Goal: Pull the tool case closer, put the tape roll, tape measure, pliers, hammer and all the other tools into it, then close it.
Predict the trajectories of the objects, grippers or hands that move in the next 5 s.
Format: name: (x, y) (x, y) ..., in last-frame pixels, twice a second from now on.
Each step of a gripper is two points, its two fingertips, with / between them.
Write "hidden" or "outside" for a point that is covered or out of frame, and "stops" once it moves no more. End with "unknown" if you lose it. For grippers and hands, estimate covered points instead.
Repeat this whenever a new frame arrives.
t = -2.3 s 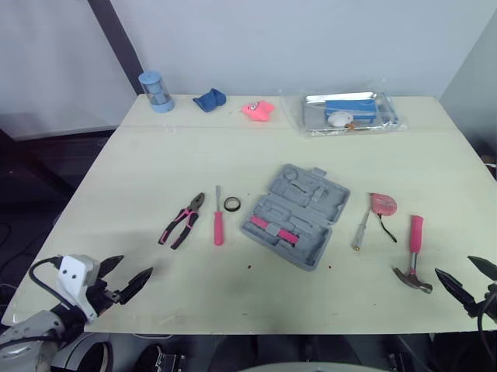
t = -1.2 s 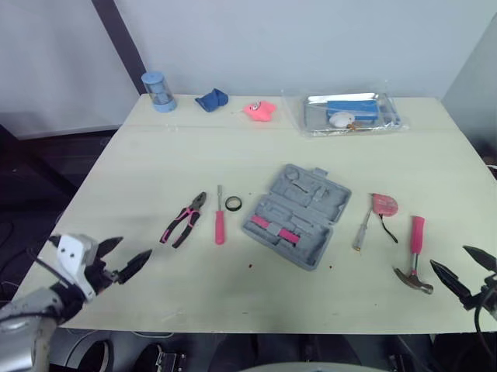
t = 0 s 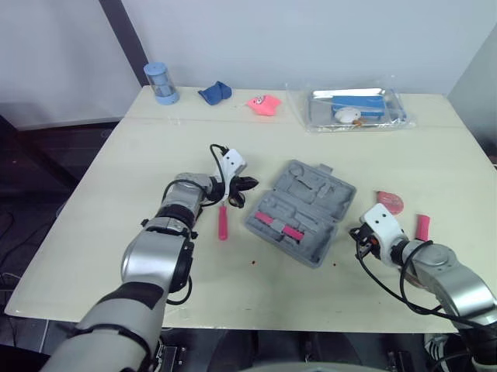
grey plastic tool case: (301, 213) (300, 212) (299, 218) (298, 224) (296, 236) (297, 249) (298, 260) (301, 268) (302, 278) (303, 288) (304, 291)
left gripper: (257, 181)/(259, 183) (262, 186)/(264, 188) (264, 196)/(264, 198) (264, 207)/(264, 210) (262, 223)/(261, 226) (260, 237)/(258, 240) (258, 251)/(257, 253) (261, 257)/(259, 259) (261, 266)/(259, 268) (260, 275)/(259, 277) (261, 278)/(260, 280)
right gripper: (349, 232)/(353, 229) (342, 228)/(344, 226) (340, 226)/(341, 224) (337, 226)/(339, 224) (335, 234)/(337, 232) (335, 243)/(337, 241) (335, 253)/(337, 250) (338, 260)/(339, 258) (340, 269)/(341, 267) (341, 278)/(342, 275) (343, 281)/(344, 278)

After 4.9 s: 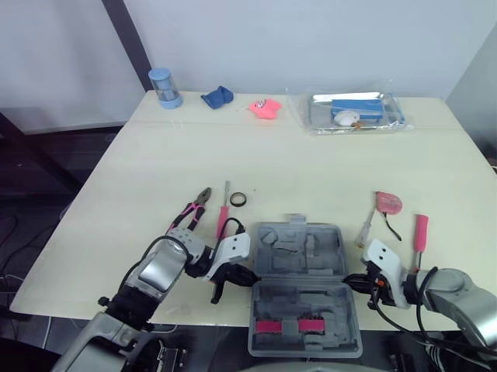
left gripper: (261, 278)/(259, 281) (262, 277)/(261, 279) (221, 248)/(222, 251) (162, 244)/(178, 254) (136, 241)/(162, 256) (141, 226)/(165, 243) (206, 187)/(220, 215) (232, 186)/(242, 208) (241, 193)/(249, 206) (243, 195)/(247, 202) (244, 197)/(247, 202)
right gripper: (342, 281)/(342, 279) (349, 278)/(350, 276) (407, 263)/(408, 260) (458, 263)/(471, 253) (467, 265)/(489, 248) (451, 262)/(476, 241) (378, 244)/(397, 217) (362, 238)/(379, 210) (362, 239)/(379, 209) (367, 241)/(381, 207) (370, 241)/(382, 204)

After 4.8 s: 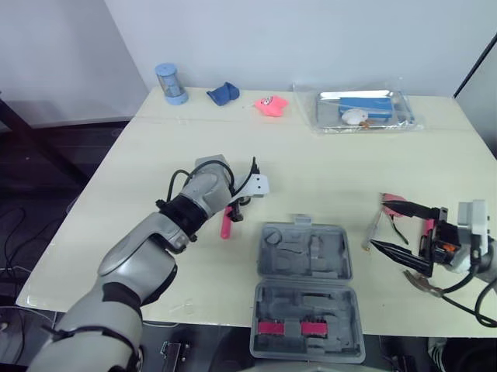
black tape roll: (242, 200) (242, 200) (241, 199) (241, 199) (247, 213) (267, 231) (275, 232) stops
left gripper: (244, 197)/(247, 202) (243, 197)/(246, 202) (242, 196)/(245, 202) (241, 196)/(244, 202) (248, 210)/(249, 216) (267, 228)/(269, 234) (276, 230)/(277, 236) (275, 230)/(276, 237) (273, 231)/(274, 237) (274, 230)/(274, 238) (277, 227)/(275, 241)
right gripper: (370, 241)/(381, 203) (370, 242)/(382, 204) (371, 243)/(382, 206) (371, 244)/(383, 207) (374, 250)/(384, 212) (377, 255)/(387, 218) (380, 256)/(390, 219) (380, 255)/(390, 218) (383, 262)/(392, 222) (387, 271)/(394, 228) (387, 269)/(394, 226)

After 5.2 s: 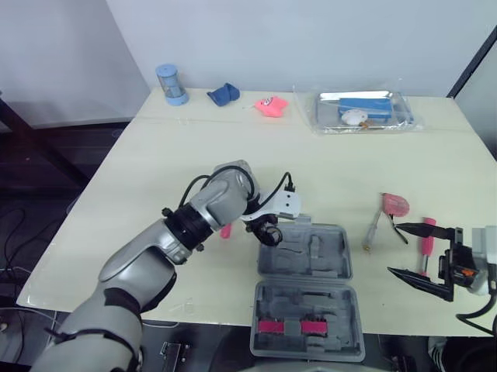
left gripper: (278, 226)/(275, 243) (296, 204)/(297, 225) (291, 217)/(291, 221) (292, 217)/(292, 225) (289, 216)/(289, 226) (286, 215)/(286, 225) (255, 208)/(258, 217) (182, 216)/(196, 226) (135, 243)/(162, 256) (136, 241)/(162, 255) (192, 206)/(208, 234)
right gripper: (387, 268)/(394, 226) (386, 270)/(395, 229) (381, 269)/(394, 229) (379, 267)/(393, 227) (379, 267)/(392, 227) (379, 267)/(392, 226) (394, 261)/(411, 227) (437, 260)/(463, 239) (465, 267)/(495, 251) (457, 258)/(491, 243) (425, 231)/(448, 222)

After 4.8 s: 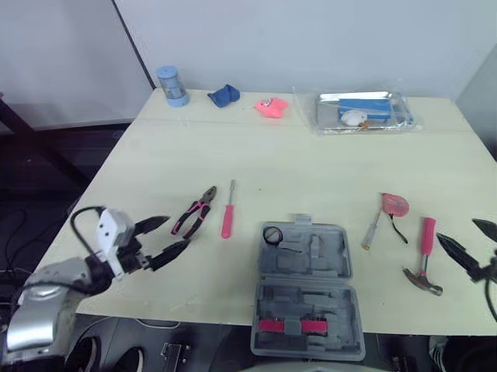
pink tape measure: (395, 205) (395, 205) (395, 205) (394, 205) (394, 205) (394, 215) (385, 246) (386, 258) (388, 265) (391, 272) (392, 277)
clear-handled tester screwdriver: (372, 230) (372, 230) (372, 230) (372, 230) (372, 230) (371, 236) (360, 260) (361, 266) (364, 269) (367, 272) (366, 276)
left gripper: (170, 217)/(190, 240) (224, 190)/(235, 226) (241, 190)/(248, 231) (242, 187)/(249, 228) (244, 187)/(251, 228) (245, 189)/(252, 232) (247, 199)/(251, 245) (248, 203)/(251, 249) (249, 205)/(250, 251) (249, 207)/(250, 253) (250, 210)/(249, 257)
right gripper: (436, 233)/(472, 219) (408, 228)/(412, 227) (379, 225)/(383, 224) (377, 220)/(393, 217) (388, 221)/(395, 219) (391, 234)/(394, 232) (380, 266)/(383, 263) (377, 276)/(380, 274) (376, 282)/(379, 279) (375, 288)/(378, 284) (379, 294)/(381, 290)

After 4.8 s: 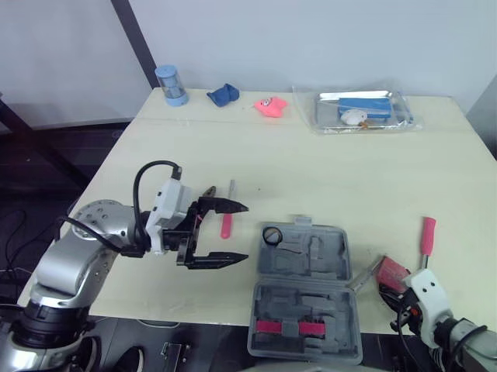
grey plastic tool case: (304, 294) (304, 294) (303, 289) (303, 285) (303, 282) stops
black tape roll: (273, 236) (273, 236) (270, 234) (268, 232) (267, 230) stops
pink tape measure: (393, 276) (391, 277) (385, 281) (384, 280) (382, 279) (381, 278) (380, 277) (379, 277) (378, 276) (378, 277) (386, 277)
clear-handled tester screwdriver: (365, 276) (367, 275) (364, 270) (362, 266) (360, 262) (358, 260) stops
left gripper: (249, 209)/(248, 257) (251, 210)/(250, 257) (253, 218)/(249, 267) (252, 224)/(241, 276) (251, 230)/(235, 283) (248, 234)/(233, 288) (246, 238)/(231, 293) (242, 243)/(230, 300) (240, 246)/(229, 304) (241, 243)/(232, 300) (243, 242)/(233, 299)
right gripper: (379, 291)/(381, 288) (378, 297)/(381, 294) (379, 306)/(382, 303) (382, 308)/(385, 304) (388, 307)/(389, 296) (397, 305)/(392, 276) (403, 302)/(393, 260) (396, 297)/(383, 257) (389, 293)/(373, 256) (386, 292)/(372, 260) (390, 292)/(381, 261)

